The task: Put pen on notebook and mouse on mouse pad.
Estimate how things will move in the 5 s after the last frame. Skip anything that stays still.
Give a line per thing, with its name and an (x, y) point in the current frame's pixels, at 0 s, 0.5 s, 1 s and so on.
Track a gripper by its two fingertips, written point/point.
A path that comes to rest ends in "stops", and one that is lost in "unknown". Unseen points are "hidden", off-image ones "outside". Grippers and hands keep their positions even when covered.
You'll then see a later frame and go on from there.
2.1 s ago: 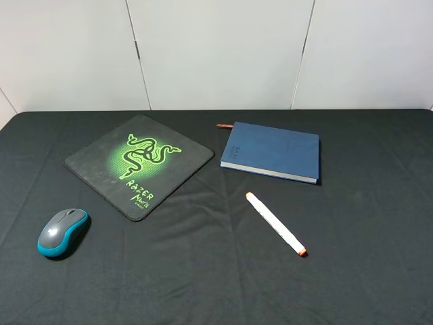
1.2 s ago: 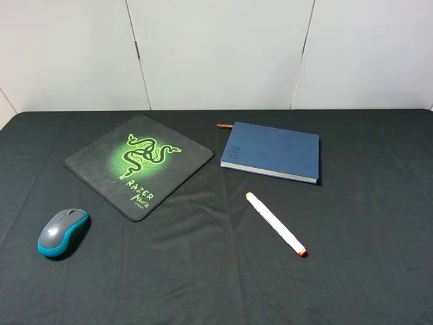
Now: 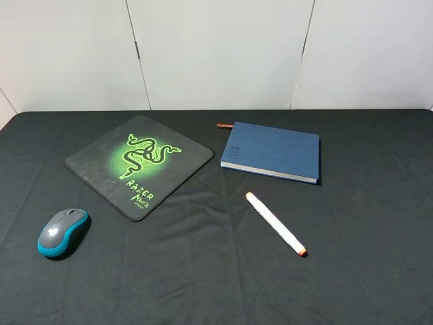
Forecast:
gray and blue mouse: (63, 233) (63, 233) (63, 233) (63, 233) (63, 233) (63, 233) (62, 234) (52, 214) (42, 192) (36, 163) (57, 138)
left gripper: outside outside (0, 214)/(42, 210) (5, 224)/(63, 223) (24, 238)/(82, 238) (36, 244)/(82, 245) (42, 244)/(73, 245) (30, 226)/(65, 227) (18, 204)/(57, 206) (10, 175)/(52, 177) (34, 150)/(71, 152)

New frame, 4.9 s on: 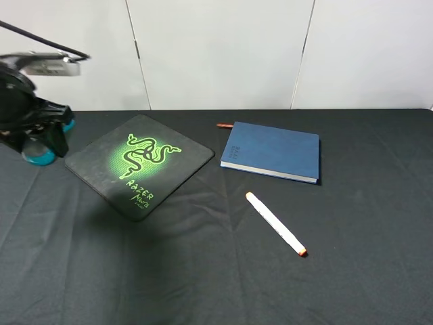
gray and blue mouse: (48, 139) (86, 135) (114, 139) (123, 150) (126, 154) stops
left gripper: (24, 152)/(63, 154) (66, 145)/(97, 147) (96, 146)/(124, 149) (104, 152)/(134, 154) (100, 154)/(144, 159) (95, 147)/(140, 153) (58, 91)/(113, 98) outside outside outside outside

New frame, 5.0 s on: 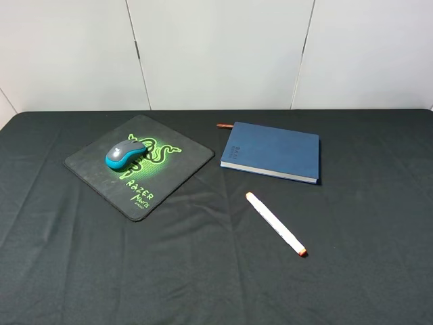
right gripper: outside outside outside outside outside outside (397, 205)/(399, 198) (326, 234)/(332, 213) (293, 231)/(305, 210) (268, 228)/(285, 208) (264, 233)/(281, 214)

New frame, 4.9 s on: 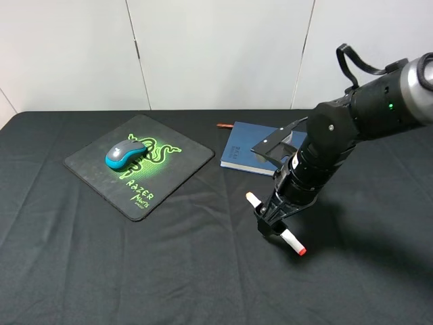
white pen with orange ends: (276, 224) (276, 224) (279, 219) (285, 215) (283, 190) (280, 160) (277, 144) (275, 147) stops
right gripper: (263, 233)/(281, 214) (266, 231)/(281, 217) (272, 224)/(280, 215) (278, 219)/(284, 211) (277, 194)/(283, 187) (276, 164)/(281, 157) (274, 147)/(279, 140) (272, 151)/(278, 143) (268, 159)/(279, 142) (278, 147)/(294, 122) (305, 111)/(321, 83)

